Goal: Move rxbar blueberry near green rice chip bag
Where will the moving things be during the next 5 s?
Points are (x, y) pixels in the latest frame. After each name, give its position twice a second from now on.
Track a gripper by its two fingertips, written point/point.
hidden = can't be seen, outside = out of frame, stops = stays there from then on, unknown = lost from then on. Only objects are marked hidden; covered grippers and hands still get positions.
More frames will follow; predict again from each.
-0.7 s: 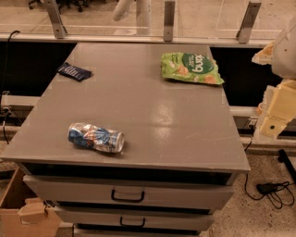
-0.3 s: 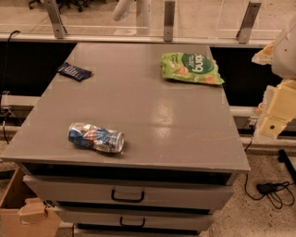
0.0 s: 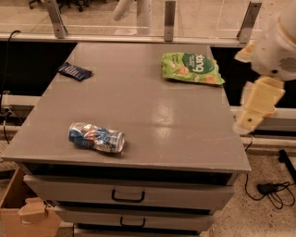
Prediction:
robot gripper with yellow fingers: (241, 132)/(240, 116) (177, 112)/(177, 96) (145, 103)/(147, 87) (128, 99)/(134, 83) (98, 94)/(107, 78) (94, 94)/(105, 77) (83, 90)/(96, 74) (68, 83)/(83, 67) (59, 81)/(75, 65) (57, 81)/(72, 65) (63, 78)/(75, 64)

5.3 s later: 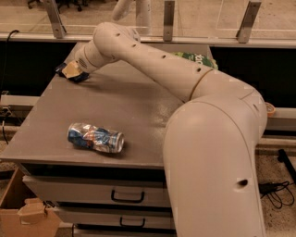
dark blue RXBAR blueberry bar: (72, 73) (73, 71) (78, 64) (85, 63) (105, 62) (136, 61) (162, 68) (182, 76) (194, 82) (196, 91) (196, 94)
robot gripper with yellow fingers: (67, 75)/(74, 68) (70, 72)/(75, 67) (76, 62)/(79, 58) (83, 61)/(86, 58) (103, 59)/(106, 56) (135, 59)/(137, 55) (162, 65)/(163, 61) (182, 73)/(183, 69) (194, 80)/(195, 75) (189, 84)/(196, 72) (186, 85)/(199, 68)

